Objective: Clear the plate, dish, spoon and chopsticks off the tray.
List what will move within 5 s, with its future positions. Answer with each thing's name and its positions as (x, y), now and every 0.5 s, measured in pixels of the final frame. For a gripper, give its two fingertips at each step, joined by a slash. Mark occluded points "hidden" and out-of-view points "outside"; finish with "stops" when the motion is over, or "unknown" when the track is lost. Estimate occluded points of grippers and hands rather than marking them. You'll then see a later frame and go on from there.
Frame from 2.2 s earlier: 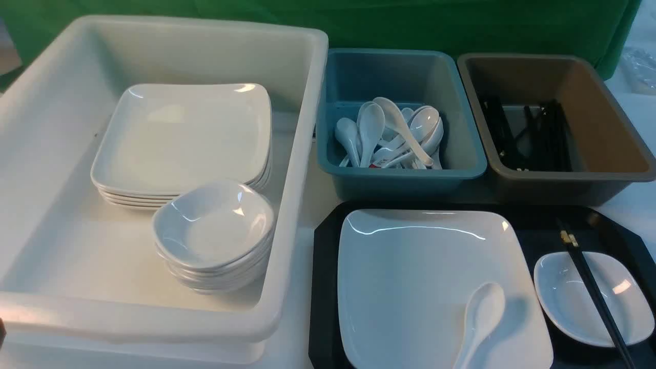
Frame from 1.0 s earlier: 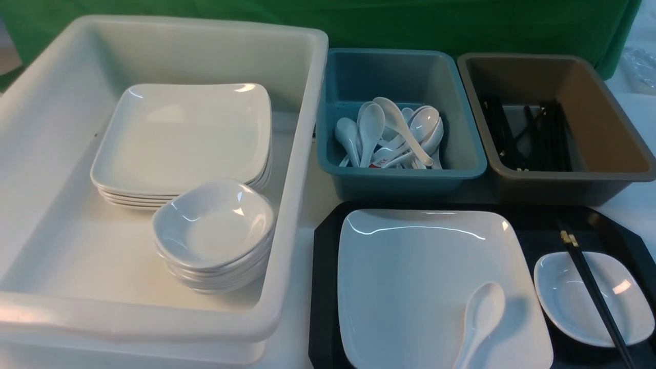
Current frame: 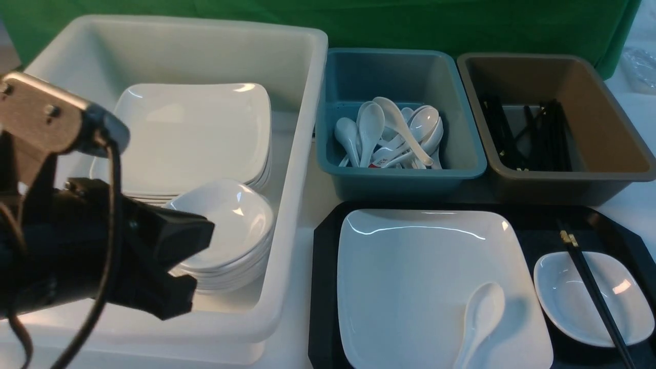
black chopsticks with gold bands: (597, 297) (597, 297) (597, 297) (597, 297) (597, 297) (601, 298) (596, 180) (572, 114) (541, 137) stops
robot's left gripper: (204, 226)/(204, 226) (215, 231)/(216, 231) (249, 210)/(250, 210) (115, 238)/(116, 239) (81, 242)/(82, 243) (81, 242)/(82, 243) (43, 171)/(44, 172) (8, 123)/(9, 124) (24, 149)/(25, 150) (54, 188)/(55, 189) (77, 215)/(78, 216)
robot's right gripper: outside outside outside (614, 292)/(629, 290) (575, 297)/(607, 296) (576, 297)/(589, 296) (571, 200)/(581, 198) (552, 60)/(561, 63) (567, 82)/(584, 84) (562, 156)/(567, 153) (572, 340)/(592, 306)

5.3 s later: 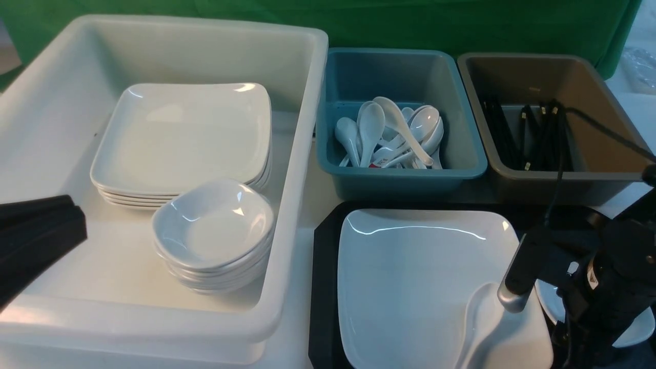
small white dish: (593, 298) (477, 252) (361, 206) (259, 179) (213, 230) (213, 226) (213, 222) hidden (213, 221) stops
robot's left gripper: (77, 215)/(78, 216) (78, 216)/(79, 217) (73, 214)/(74, 215) outside outside outside (183, 255)/(183, 255) (446, 329)/(449, 333) (451, 329)/(482, 360) (443, 339)/(456, 354) (462, 231)/(469, 240)
robot's right gripper: (568, 350)/(582, 311) (570, 336)/(577, 309) (569, 273)/(573, 268) (226, 216)/(227, 208) (197, 257)/(198, 228) (248, 226)/(258, 183) (566, 265)/(582, 253) outside outside outside outside

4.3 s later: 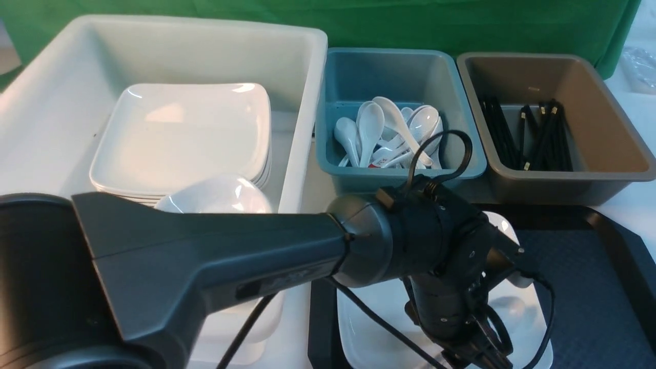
white square plate: (440, 292) (440, 292) (440, 292) (440, 292) (440, 292) (440, 292) (440, 292) (437, 292) (442, 284) (462, 265) (482, 247)
robot's left gripper: (443, 336)/(464, 359) (440, 330)/(446, 338) (419, 35)/(426, 40) (368, 50)/(404, 67) (334, 174)/(334, 176) (377, 308)/(364, 353) (386, 334)/outside (370, 342)/outside (376, 336)/(362, 368) (387, 345)/(383, 354) (433, 291)/(432, 295)

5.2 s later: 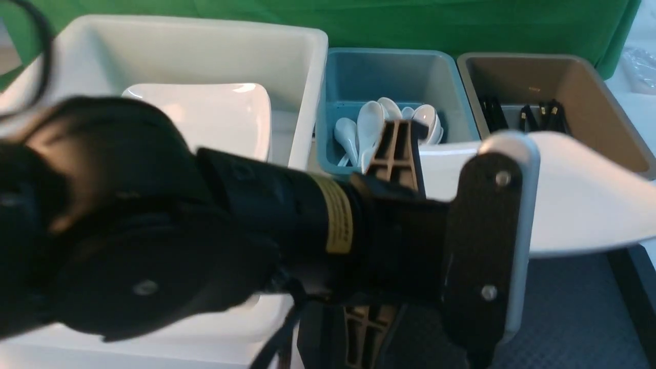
white square plate: (507, 199) (375, 89) (182, 81) (158, 113) (166, 121) (173, 132) (176, 132) (177, 131) (181, 131) stops
robot's left gripper: (455, 248)/(454, 253) (294, 93)/(294, 97) (186, 128)/(187, 130) (196, 127)/(198, 128) (213, 139)/(220, 145) (233, 113)/(253, 125) (84, 119)/(84, 119) (72, 140)/(72, 140) (79, 161)/(80, 161) (107, 57)/(109, 57) (128, 149)/(131, 150)

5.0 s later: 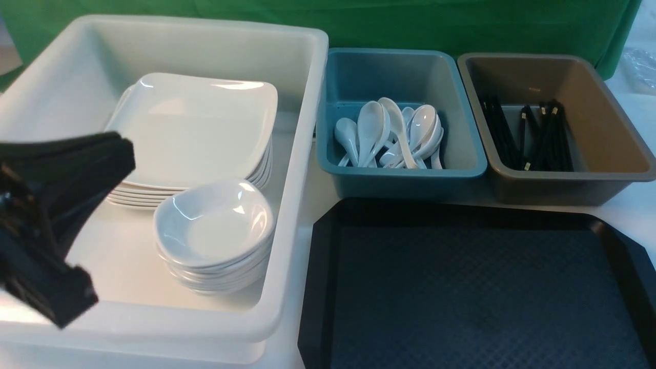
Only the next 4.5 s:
robot's left gripper: (128, 149)/(131, 150) (124, 224)/(126, 226) (130, 239)/(132, 240) (130, 237)/(132, 239) (133, 239)/(135, 240) (118, 233)/(120, 235) (12, 323)/(14, 323) stops

